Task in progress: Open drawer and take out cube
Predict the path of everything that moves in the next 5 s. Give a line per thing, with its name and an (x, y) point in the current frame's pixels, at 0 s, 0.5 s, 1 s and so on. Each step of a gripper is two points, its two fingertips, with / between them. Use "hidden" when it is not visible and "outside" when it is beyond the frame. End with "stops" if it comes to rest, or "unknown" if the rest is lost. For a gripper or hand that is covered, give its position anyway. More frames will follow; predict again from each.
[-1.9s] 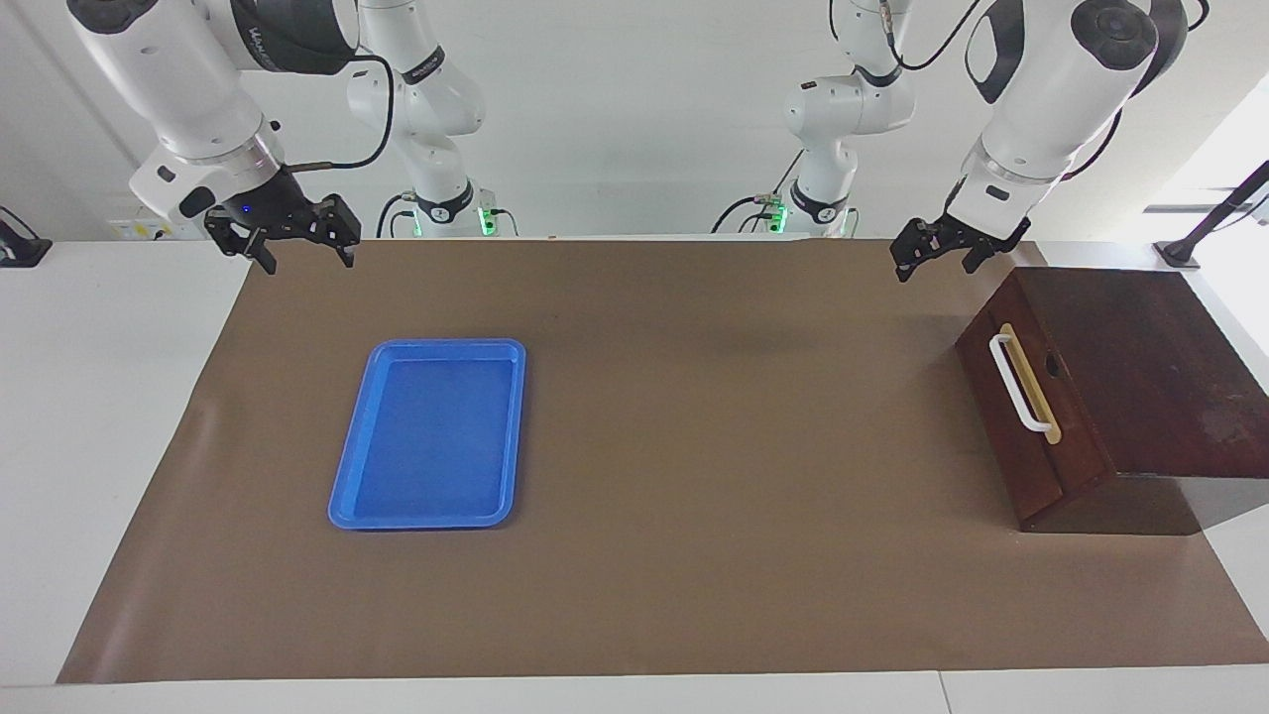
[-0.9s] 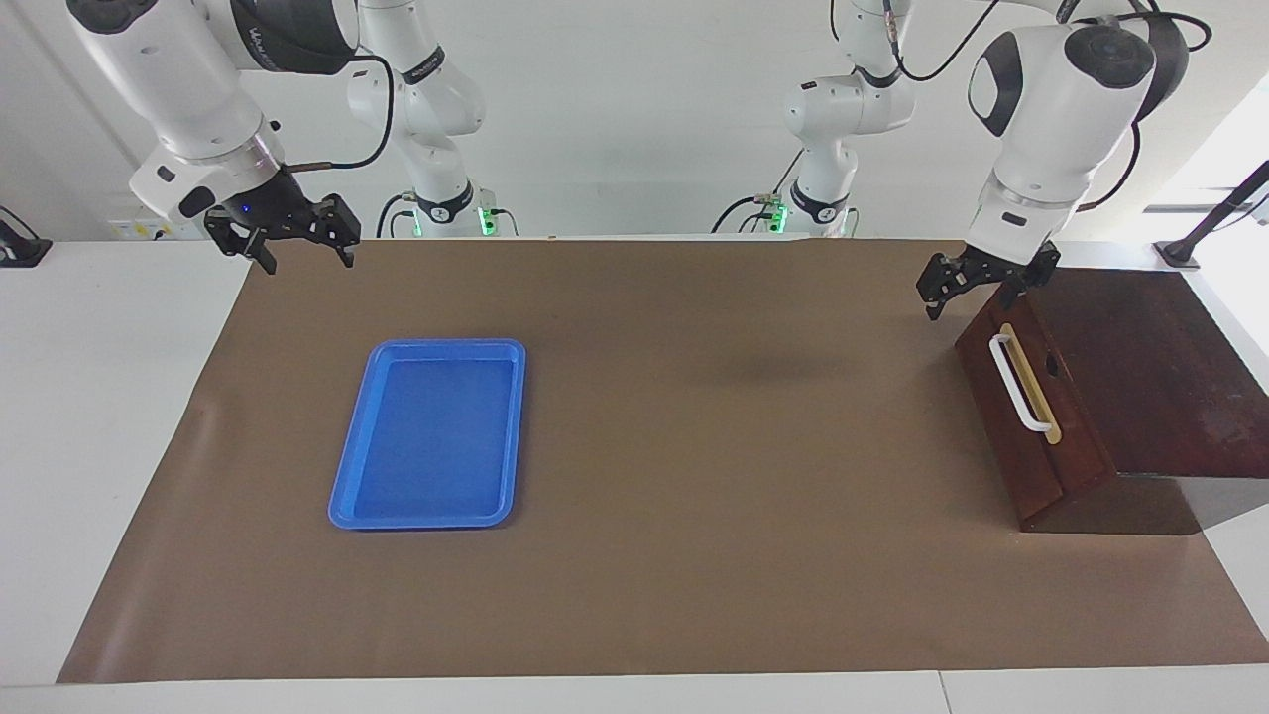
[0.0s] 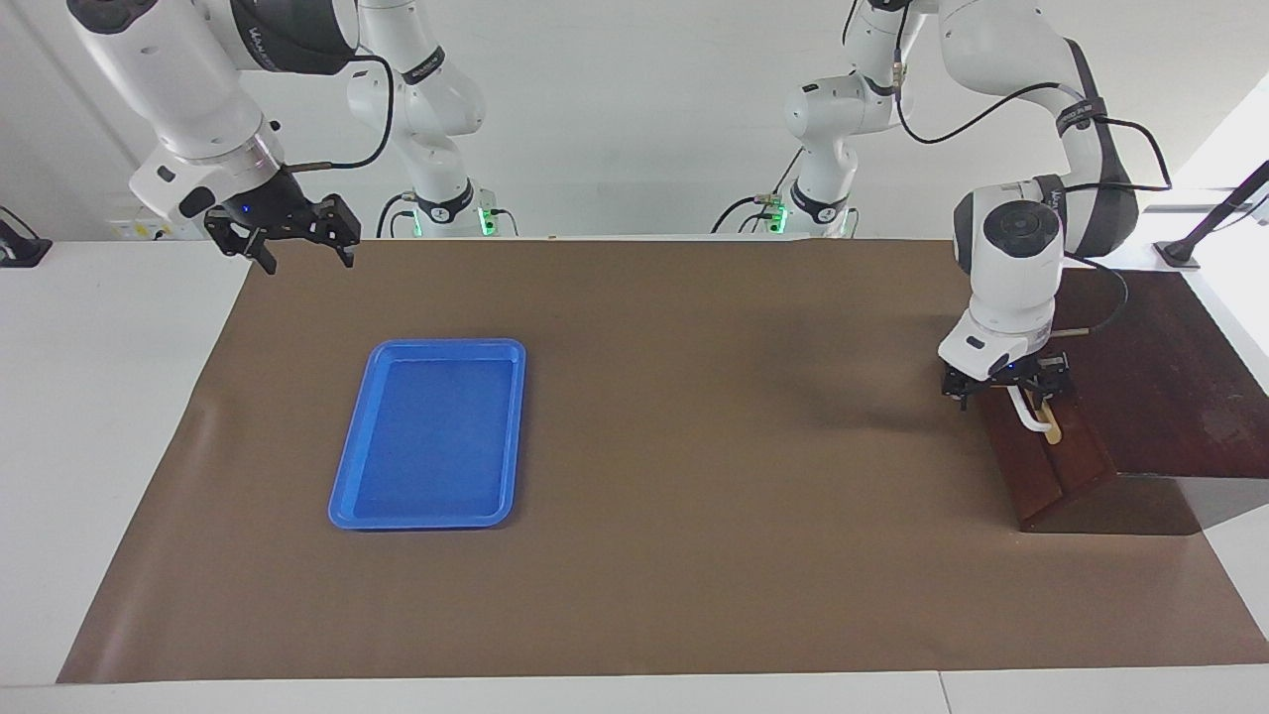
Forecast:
wooden drawer with white handle: (1103, 395) (1089, 395) (997, 395) stops
yellow cube: hidden hidden (970, 375) (968, 375) (966, 375) (970, 376) (976, 374) (975, 351) (928, 348) (882, 344) (835, 341)
robot's left gripper: (969, 406)/(1036, 403) (952, 405)/(1018, 402) (846, 405)/(906, 397) (867, 375)/(928, 360) (1000, 379)/(1047, 354) (962, 388)/(1006, 364) (961, 388)/(986, 374) (965, 362)/(987, 342) (872, 362)/(886, 336) (872, 362)/(886, 336) (844, 361)/(853, 333)
robot's right gripper: (274, 268)/(346, 261) (274, 268)/(346, 261) (274, 268)/(346, 261) (270, 267)/(342, 262) (269, 267)/(341, 262) (268, 269)/(340, 264) (272, 272)/(345, 266) (273, 273)/(345, 267) (309, 275)/(374, 275) (431, 282)/(478, 302) (470, 296)/(512, 321)

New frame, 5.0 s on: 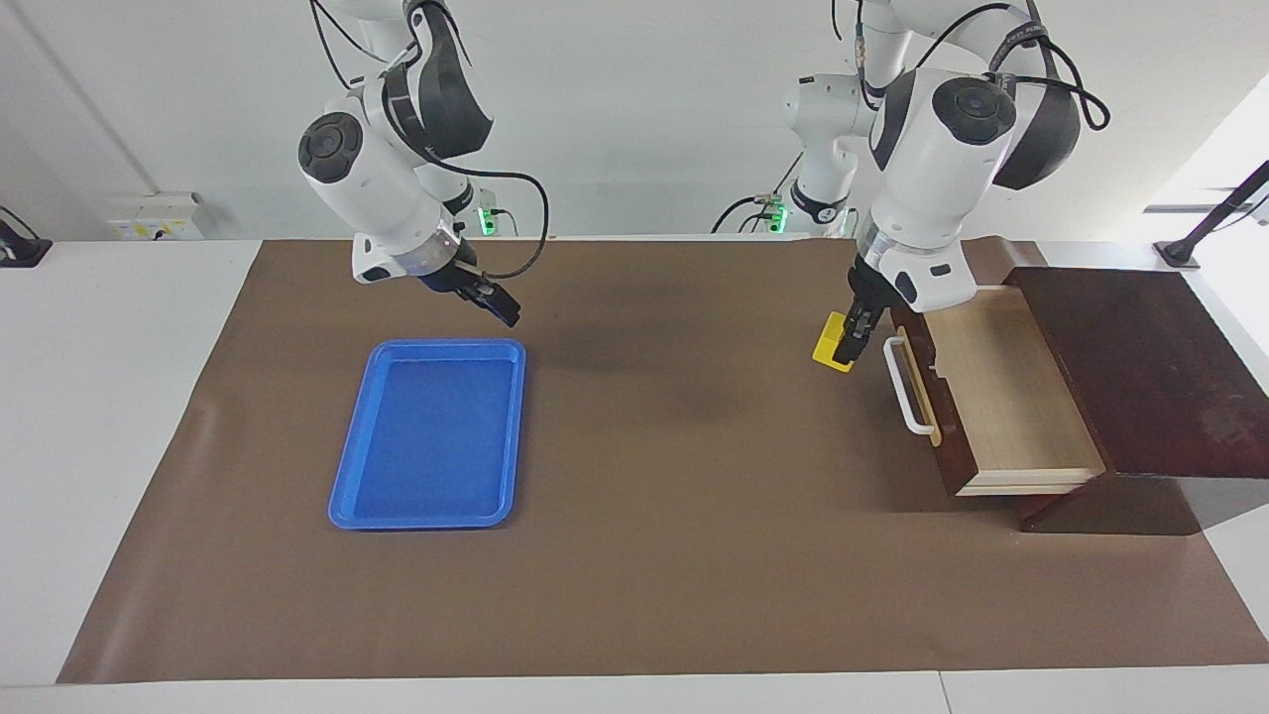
yellow cube: (837, 341) (790, 340) (723, 348) (657, 329) (660, 339) stops
robot's left gripper: (844, 361)/(853, 333) (799, 359)/(809, 332) (733, 366)/(728, 338) (666, 348)/(657, 322) (672, 355)/(662, 328) stops
robot's right gripper: (470, 296)/(512, 321) (470, 297)/(512, 321) (470, 297)/(512, 321) (473, 296)/(514, 321) (526, 314)/(557, 348) (579, 326)/(598, 368) (618, 323)/(634, 368) (633, 320)/(649, 365) (641, 321)/(657, 367) stops

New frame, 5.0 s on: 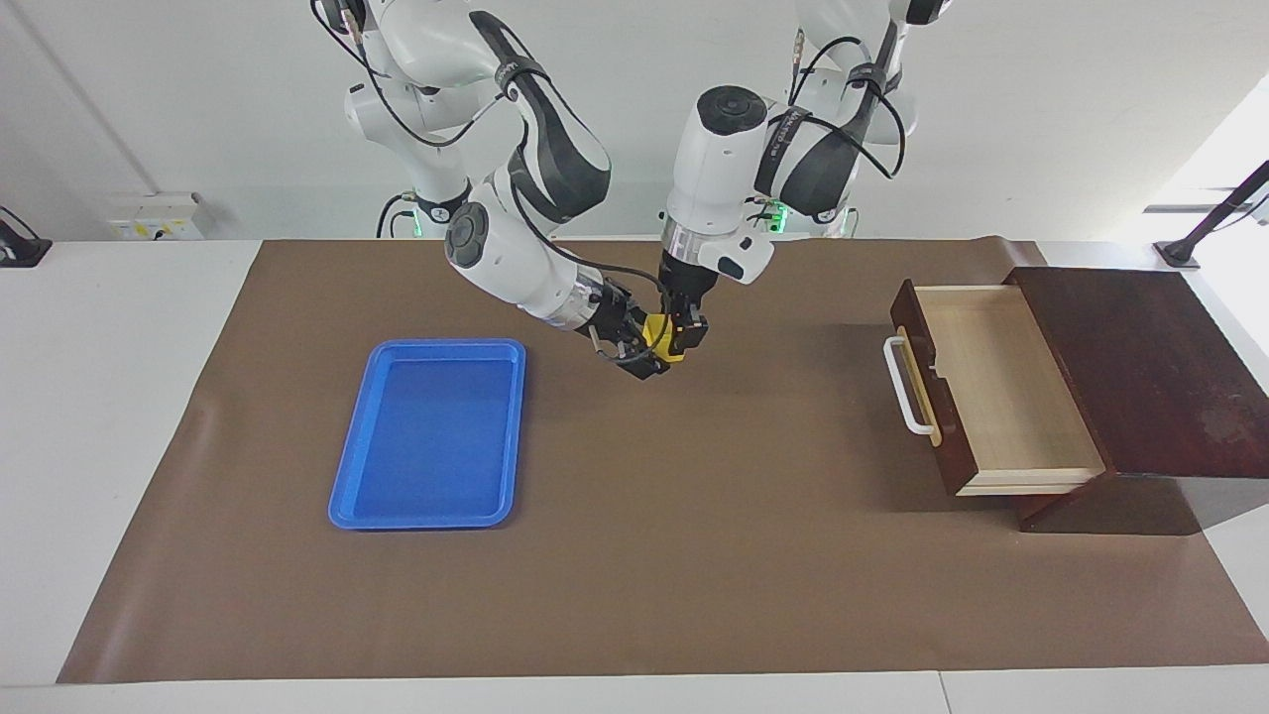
wooden drawer with white handle: (997, 395) (997, 395) (997, 395) (997, 395) (1000, 395) (1015, 395) (1052, 395) (1085, 395) (1098, 395) stops
yellow cube: (664, 339) (664, 339) (664, 338) (608, 363) (524, 393) (479, 390) (468, 380) (475, 376) stops
robot's left gripper: (675, 355)/(666, 329) (675, 355)/(666, 328) (692, 361)/(676, 321) (838, 407)/(816, 356) (928, 428)/(902, 379) (954, 428)/(933, 377) (991, 424)/(970, 374) (1039, 418)/(1017, 368) (1046, 416)/(1027, 366) (1012, 416)/(1002, 366) (957, 383)/(972, 337)
robot's right gripper: (648, 323)/(664, 368) (655, 337)/(664, 363) (655, 337)/(664, 364) (625, 354)/(630, 383) (516, 397)/(514, 428) (480, 390)/(480, 418) (463, 379)/(462, 405) (479, 374)/(479, 399) (479, 369)/(480, 398) (475, 361)/(475, 403) (453, 332)/(467, 373)

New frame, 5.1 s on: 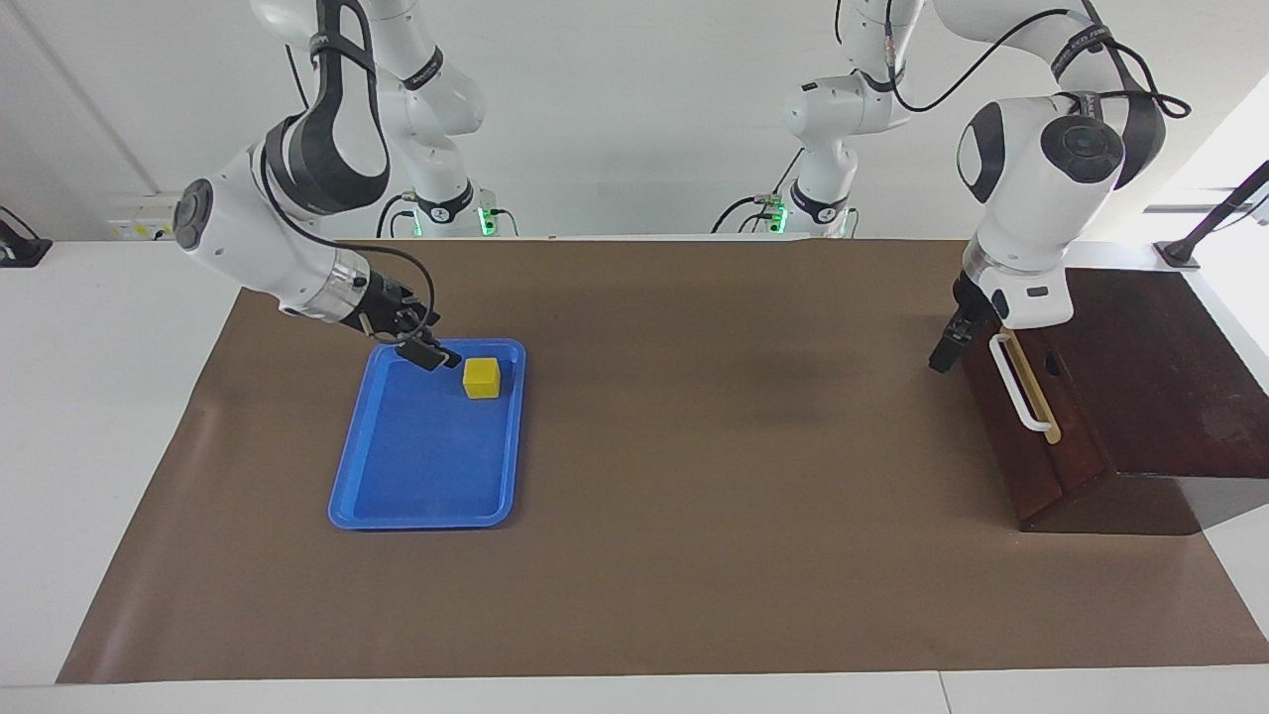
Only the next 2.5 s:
robot's left gripper: (942, 368)/(969, 325) (908, 319)/(959, 296) (898, 304)/(955, 292) (908, 286)/(968, 276) (925, 296)/(984, 286) (925, 306)/(986, 297)
robot's right gripper: (437, 323)/(457, 362) (350, 311)/(408, 313) (296, 250)/(367, 242) (294, 286)/(364, 279) (284, 270)/(357, 265) (274, 264)/(347, 260)

